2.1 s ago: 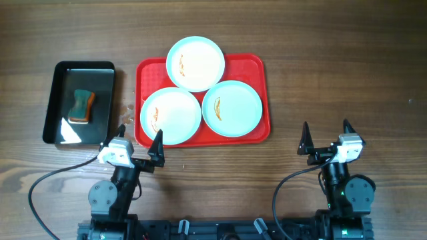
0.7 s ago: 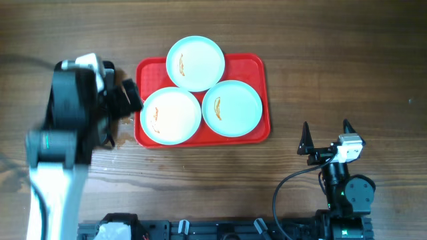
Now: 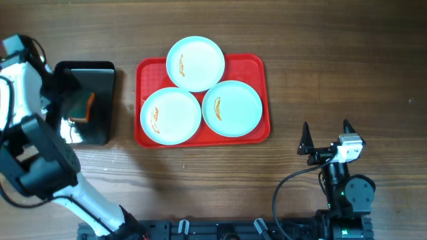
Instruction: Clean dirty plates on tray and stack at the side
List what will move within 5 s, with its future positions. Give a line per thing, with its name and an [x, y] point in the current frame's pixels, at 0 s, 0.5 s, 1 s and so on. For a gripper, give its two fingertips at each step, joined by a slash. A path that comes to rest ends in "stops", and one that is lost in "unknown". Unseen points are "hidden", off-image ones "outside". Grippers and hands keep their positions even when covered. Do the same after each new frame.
green and orange sponge: [81, 106] [82, 106] [82, 105] [82, 99] [82, 93] [87, 90] [127, 91] [159, 105] [168, 117] [160, 119] [156, 119]
robot's left gripper: [50, 104]/[74, 88] [67, 119]/[90, 111] [87, 105]/[97, 104] [74, 83]/[74, 83] [71, 66]/[72, 66] [66, 57]/[66, 57] [81, 49]/[81, 48] [170, 108]/[171, 108] [167, 117]/[167, 117] [166, 118]/[166, 118] [155, 119]/[155, 119]
robot's right gripper: [306, 123]/[343, 120] [306, 123]/[343, 120] [306, 123]/[343, 120] [306, 123]/[343, 120] [306, 123]/[343, 120] [306, 123]/[343, 120] [306, 123]/[343, 120] [306, 123]/[343, 120] [327, 123]/[340, 111] [218, 43]/[244, 37] [189, 90]/[198, 86]

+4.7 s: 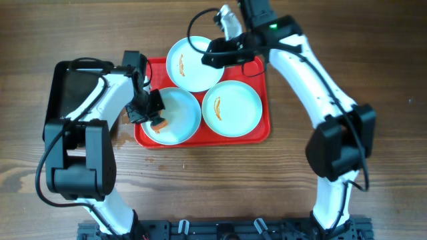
green and orange sponge: [156, 119] [156, 119] [156, 119] [162, 115] [163, 113] [158, 114] [160, 113] [153, 114] [152, 113] [150, 108] [148, 104]
robot's left gripper: [156, 118]/[156, 118] [155, 119]/[155, 119] [155, 119]/[155, 119] [161, 115]/[161, 115] [165, 108]/[165, 108] [149, 120]/[149, 120] [167, 112]/[167, 112] [141, 115]/[141, 115] [160, 113]/[160, 113] [140, 121]/[140, 121] [144, 101]/[144, 101]
robot's right gripper: [203, 61]/[214, 60] [190, 95]/[197, 92] [195, 99]/[200, 96] [196, 102]/[196, 102] [195, 105]/[195, 105] stops

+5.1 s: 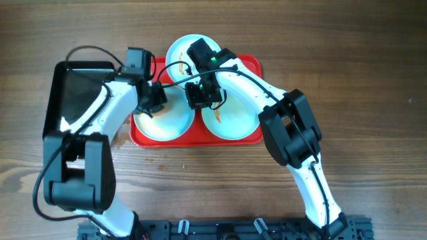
green and orange sponge: [156, 105] [143, 116] [157, 107] [144, 112] [141, 108] [153, 117] [141, 104] [144, 105] [141, 104] [150, 103] [160, 109]
light blue plate: [164, 112] [163, 112] [164, 111] [164, 111] [164, 111] [164, 110] [167, 101] [187, 71] [191, 77] [176, 100] [167, 112]
light blue plate: [195, 62] [195, 62] [195, 62] [195, 62] [195, 62] [195, 62] [202, 59] stops
robot's left gripper: [153, 101]/[153, 101] [137, 114]/[137, 114] [154, 103]/[154, 103] [140, 110]/[140, 110] [140, 102]/[140, 102] [149, 116]/[149, 116] [135, 96]/[135, 96] [143, 99]/[143, 99] [140, 101]/[140, 101] [146, 95]/[146, 95] [159, 106]/[159, 106]
robot's right gripper: [193, 107]/[193, 107] [192, 108]/[192, 108] [192, 107]/[193, 107] [193, 107]/[193, 107] [192, 106]/[192, 106] [192, 106]/[193, 106] [195, 97]/[196, 96] [226, 55]/[226, 55] [211, 60]/[211, 60] [200, 83]/[200, 83] [194, 101]/[194, 101]

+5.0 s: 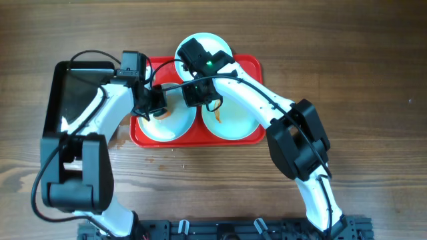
green and orange sponge: [160, 109] [158, 111] [158, 111] [158, 116] [146, 103] [156, 106] [147, 114] [141, 110] [138, 102] [135, 98] [135, 98]
light blue plate: [167, 112] [167, 114] [167, 114] [166, 114] [163, 113] [162, 113] [162, 113] [174, 96] [189, 74] [188, 74] [184, 82]
robot's left gripper: [159, 106]/[159, 106] [157, 111]/[157, 111] [156, 111]/[156, 111] [157, 116]/[157, 116] [140, 105]/[140, 105] [158, 106]/[158, 106] [146, 110]/[146, 110] [146, 126]/[146, 126] [136, 94]/[136, 94] stops
robot's right gripper: [194, 101]/[194, 101] [193, 101]/[193, 101] [191, 104]/[194, 104] [192, 104]/[192, 104] [190, 106]/[190, 106] [190, 106]/[190, 106] [190, 106]/[190, 106] [190, 104]/[190, 104] [212, 56]/[212, 56] [214, 42]/[214, 42] [210, 45]/[210, 44]

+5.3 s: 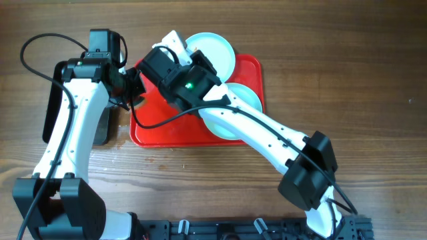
green and orange sponge: [135, 98] [135, 98] [135, 98] [135, 97] [135, 95] [135, 95] [135, 95] [139, 96] [147, 98] [153, 101] [157, 107]
light blue plate: [181, 87] [212, 74] [285, 51] [313, 77] stops
light blue plate: [206, 60] [206, 60] [206, 60] [206, 60] [206, 60] [206, 60] [198, 65] [181, 82] [169, 109] [169, 113] [167, 114]
robot's left gripper: [136, 93]/[136, 93] [136, 93]/[136, 93] [136, 93]/[136, 93] [136, 91]/[136, 91] [136, 89]/[136, 89] [136, 89]/[136, 89] [136, 89]/[136, 89] [136, 88]/[136, 88] [146, 95]/[146, 95] [153, 98]/[153, 98] [150, 102]/[151, 102]
robot's right gripper: [200, 60]/[200, 60] [198, 66]/[198, 66] [332, 72]/[332, 72] [302, 54]/[312, 64] [238, 20]/[267, 22] [230, 49]/[244, 51] [227, 58]/[232, 59] [198, 80]/[198, 80] [198, 106]/[198, 106] [190, 95]/[201, 94] [191, 104]/[194, 103]

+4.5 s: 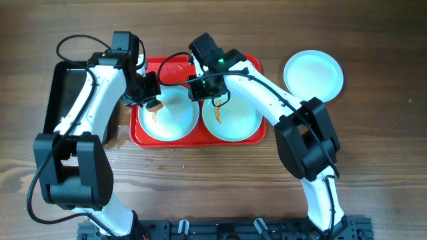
green and orange sponge: [153, 101] [157, 107] [161, 114] [159, 117] [154, 114] [156, 113] [148, 117] [152, 117] [145, 125] [146, 124] [152, 124]
robot's left gripper: [153, 98]/[153, 98] [150, 102]/[151, 102] [162, 111]/[162, 111] [153, 116]/[153, 116] [157, 100]/[157, 100] [152, 110]/[152, 110] [135, 120]/[135, 120] [159, 115]/[159, 115] [135, 124]/[148, 121] [139, 119]/[148, 116] [154, 110]/[154, 110]
robot's right gripper: [190, 95]/[201, 94] [191, 104]/[194, 103] [193, 104]/[193, 104] stops

